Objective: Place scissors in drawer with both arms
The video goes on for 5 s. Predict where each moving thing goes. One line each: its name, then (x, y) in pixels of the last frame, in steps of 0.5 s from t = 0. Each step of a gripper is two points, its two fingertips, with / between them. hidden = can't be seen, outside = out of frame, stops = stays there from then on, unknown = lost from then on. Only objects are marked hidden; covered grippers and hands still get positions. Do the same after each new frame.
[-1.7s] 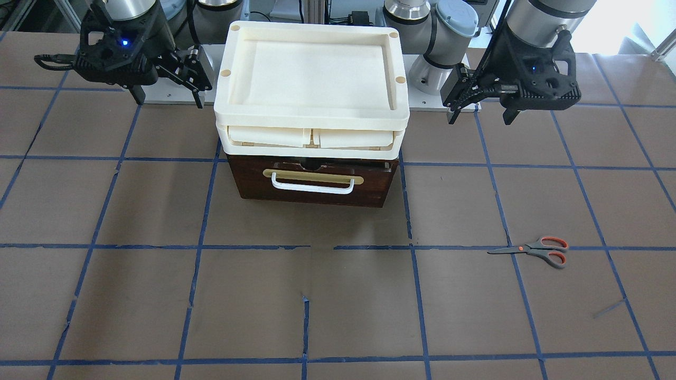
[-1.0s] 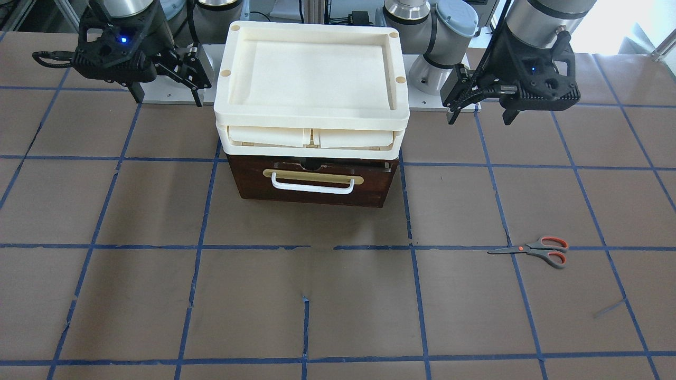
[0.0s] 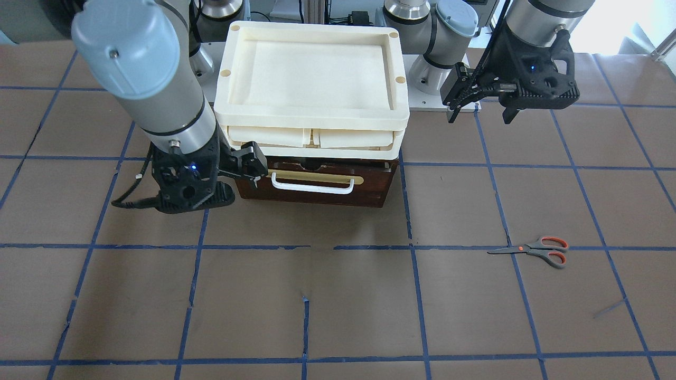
robot's left gripper: (502, 122)/(451, 121) (517, 134)/(467, 136) (559, 166)/(516, 177) (565, 181)/(540, 206) (570, 211)/(561, 242) (547, 219)/(549, 253) (540, 232)/(548, 266) (530, 230)/(539, 261) (526, 230)/(535, 259) (530, 240)/(535, 257) (540, 246)/(545, 260)
robot's right gripper: (252, 184)/(199, 192) (291, 216)/(247, 241) (308, 203)/(278, 238) (309, 184)/(284, 219) (309, 183)/(284, 217) (308, 185)/(284, 218) (307, 182)/(283, 216) (307, 178)/(283, 212) (307, 181)/(283, 215) (306, 186)/(282, 220) (304, 192)/(279, 226)

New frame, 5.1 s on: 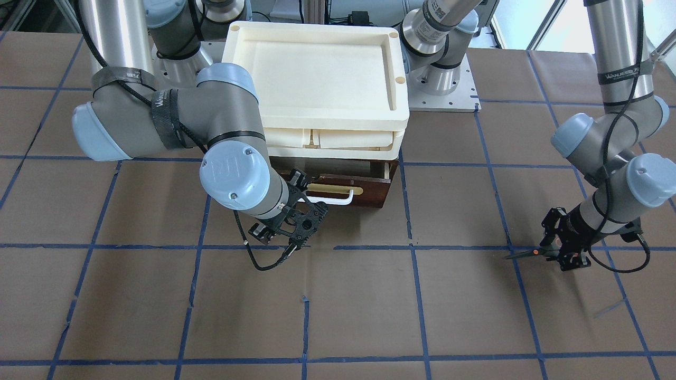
orange-handled scissors: (545, 253) (544, 251) (541, 248) (537, 246) (531, 242) (525, 237) (517, 232) (510, 227) (505, 225) (503, 225) (496, 223)
wooden drawer with white handle: (311, 174) (310, 177) (309, 181) (308, 185) (308, 188) (307, 191) (306, 194) (305, 197) stops
robot's left gripper: (541, 247)/(548, 261) (538, 247)/(546, 263) (541, 242)/(549, 258) (535, 241)/(544, 257) (526, 234)/(536, 251) (524, 231)/(534, 248) (518, 228)/(528, 244) (504, 222)/(514, 239) (501, 220)/(510, 237) (500, 220)/(509, 237) (495, 219)/(504, 236)
robot's right gripper: (302, 194)/(277, 228) (301, 202)/(276, 236) (300, 209)/(274, 243) (297, 216)/(271, 250) (296, 223)/(269, 258) (296, 229)/(268, 264) (296, 236)/(269, 271) (296, 242)/(268, 278) (294, 246)/(266, 282) (294, 243)/(264, 278) (288, 236)/(255, 274)

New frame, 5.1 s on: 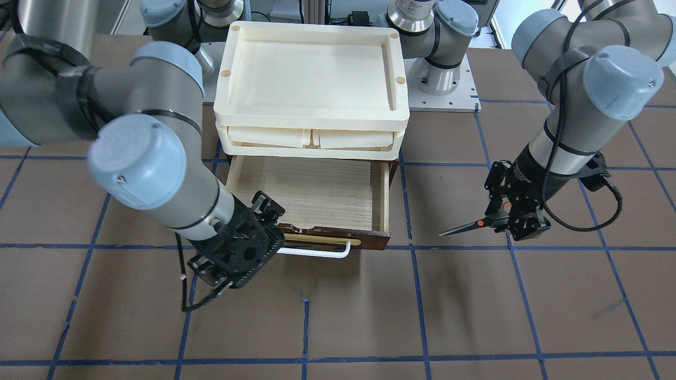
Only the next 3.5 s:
orange-handled scissors: (490, 222) (440, 212) (389, 203) (347, 197) (335, 204) (322, 210) stops
robot's left gripper: (487, 216)/(497, 233) (443, 197)/(449, 214) (385, 183)/(389, 200) (335, 193)/(338, 210) (317, 195)/(319, 211) (316, 186)/(319, 214) (334, 173)/(339, 212) (439, 143)/(438, 181)
robot's right gripper: (274, 231)/(237, 270) (176, 165)/(120, 197) (153, 118)/(93, 133) (147, 109)/(89, 113) (146, 108)/(88, 110) stops

